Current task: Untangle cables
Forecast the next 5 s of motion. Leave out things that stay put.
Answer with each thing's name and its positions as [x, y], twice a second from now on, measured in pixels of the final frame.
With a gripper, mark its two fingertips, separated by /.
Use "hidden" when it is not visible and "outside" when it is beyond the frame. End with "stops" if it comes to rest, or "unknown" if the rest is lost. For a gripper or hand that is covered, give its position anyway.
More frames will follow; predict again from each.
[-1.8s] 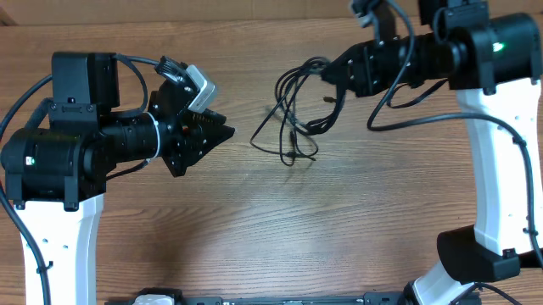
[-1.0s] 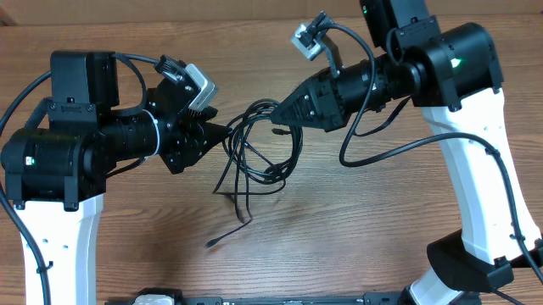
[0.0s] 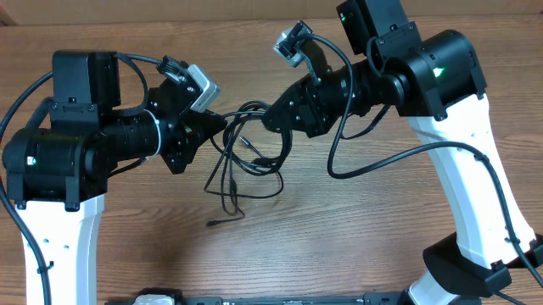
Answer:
tangled black cable bundle: [248, 152] [295, 127] [291, 114] [266, 120] [262, 126] [258, 131] [260, 141] [255, 143] [253, 145] [234, 133] [201, 136]
robot's left gripper: [224, 122]/[224, 122] [216, 119]/[216, 120] [211, 112]/[221, 118] [223, 110]/[232, 111] [243, 112]/[255, 114] [238, 113]/[253, 117] [221, 110]/[239, 118] [228, 111]/[235, 115] [229, 113]/[229, 114] [184, 101]/[185, 101] [145, 95]/[145, 95]
robot's right gripper: [269, 118]/[269, 118] [325, 80]/[325, 80] [300, 84]/[301, 84] [280, 89]/[280, 89] [257, 109]/[257, 109] [257, 113]/[257, 113] [263, 121]/[263, 120] [254, 131]/[254, 131] [257, 137]/[257, 137] [261, 134]/[261, 134] [293, 114]/[293, 114]

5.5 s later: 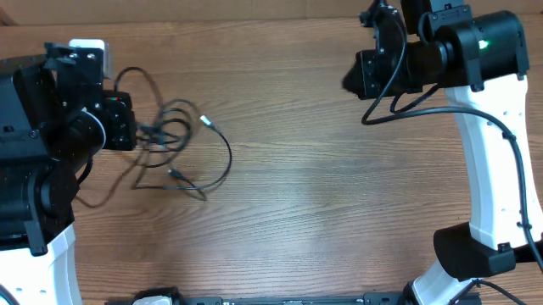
tangled black cable bundle: [165, 144] [188, 144] [210, 144] [241, 127] [285, 85] [363, 106] [432, 115] [454, 112] stops
robot's left gripper: [128, 98]/[128, 98] [183, 79]/[183, 79] [216, 84]/[216, 84] [215, 82]/[215, 82] [215, 82]/[215, 82] [183, 77]/[183, 77] [126, 80]/[127, 80] [155, 108]/[164, 111] [192, 109]/[199, 113] [239, 117]/[246, 121] [236, 110]/[246, 114]
robot's right gripper: [340, 86]/[348, 85] [310, 95]/[329, 86] [271, 111]/[278, 103] [269, 104]/[269, 104] [356, 33]/[356, 33] [465, 23]/[465, 23] [509, 21]/[509, 21] [439, 13]/[468, 26] [437, 39]/[474, 56] [432, 66]/[468, 83] [441, 93]/[468, 110]

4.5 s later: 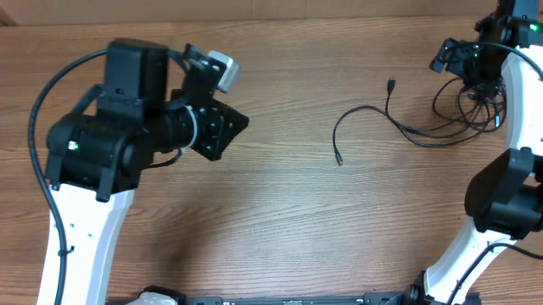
tangled black cable bundle: [454, 112] [454, 112] [418, 111] [381, 111] [329, 109] [304, 115] [292, 122] [294, 123] [266, 114] [229, 108] [283, 106]
robot's left gripper: [239, 117]/[246, 121] [236, 110]/[246, 114] [238, 108]/[248, 112] [238, 107]/[248, 111] [239, 105]/[248, 109] [223, 97]/[238, 102] [254, 130]/[264, 140] [264, 130]/[265, 131] [253, 114]/[253, 114] [158, 101]/[158, 101] [147, 98]/[147, 98]
robot's right gripper: [432, 66]/[468, 83] [441, 93]/[468, 110] [444, 113]/[454, 119] [430, 112]/[430, 112] [336, 71]/[336, 71] [322, 47]/[322, 47] [294, 65]/[294, 65] [290, 69]/[290, 69] [302, 71]/[302, 71] [352, 50]/[352, 50] [438, 43]/[438, 43]

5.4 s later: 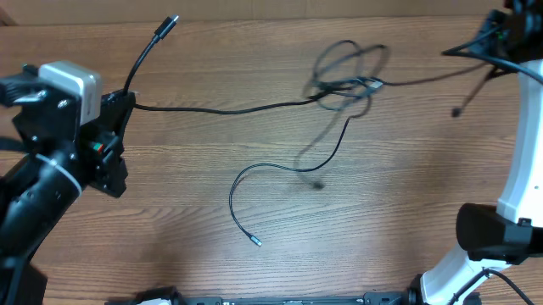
tangled black cable bundle: [327, 103] [236, 153] [165, 189] [196, 159] [232, 136] [254, 122] [271, 120] [289, 124] [285, 131] [283, 136] [287, 136]
robot's left gripper: [130, 96]/[131, 96] [91, 92]/[92, 93] [137, 63]/[137, 63] outside outside outside outside [196, 33]/[210, 36] [229, 58]/[256, 79] [229, 73]/[250, 105] [233, 82]/[248, 118]
robot's right gripper: [501, 52]/[501, 52] outside [419, 51]/[446, 57] [314, 80]/[340, 68] [271, 105]/[288, 90] [286, 89]/[286, 89] [306, 79]/[306, 79] [300, 56]/[300, 56] [292, 63]/[292, 63] [292, 58]/[292, 58] [294, 55]/[294, 55]

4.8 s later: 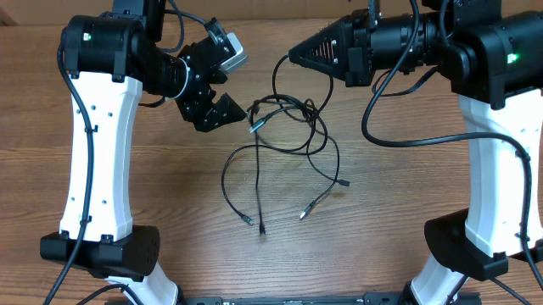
tangled black cable bundle: [288, 137] [284, 134] [288, 140] [300, 129] [295, 131] [275, 150] [264, 129] [225, 103] [223, 101] [230, 103] [236, 100]
robot's left gripper: [228, 82]/[245, 116] [244, 77]/[254, 116] [252, 89]/[252, 89] [213, 70]/[223, 93] [269, 88]/[273, 118] [271, 100]/[271, 100] [238, 89]/[238, 89] [198, 76]/[198, 76] [197, 80]/[197, 80] [214, 75]/[215, 75] [222, 67]/[223, 67]
robot's right gripper: [293, 56]/[293, 56] [289, 61]/[289, 61] [268, 74]/[268, 74] [320, 45]/[320, 45] [291, 60]/[291, 60] [253, 100]/[253, 100] [297, 62]/[297, 62] [388, 26]/[388, 26] [342, 46]/[364, 38] [283, 54]/[299, 39] [277, 65]/[291, 57]

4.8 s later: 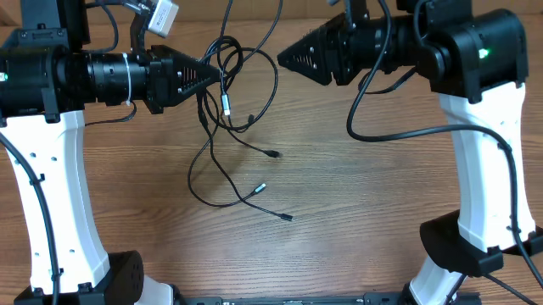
tangled black cable bundle: [234, 102] [238, 97] [232, 96] [230, 93] [231, 91] [229, 93] [236, 92] [243, 89] [312, 108] [326, 110] [317, 108]
robot's left gripper: [219, 73]/[219, 73] [224, 64]/[224, 64] [218, 61]/[218, 61] [214, 56]/[214, 56] [227, 49]/[228, 49] [225, 54]/[226, 54] [230, 51]/[230, 52] [196, 36]/[197, 36] [175, 43]/[176, 43] [175, 72]/[179, 73] [237, 89]/[242, 95]
robot's right gripper: [282, 61]/[295, 51] [279, 58]/[280, 58] [308, 43]/[315, 41] [261, 70]/[270, 60] [241, 77]/[255, 59] [263, 66]/[290, 51] [264, 48]/[268, 45] [305, 33]/[305, 33] [375, 22]/[375, 22] [342, 19]/[342, 19] outside

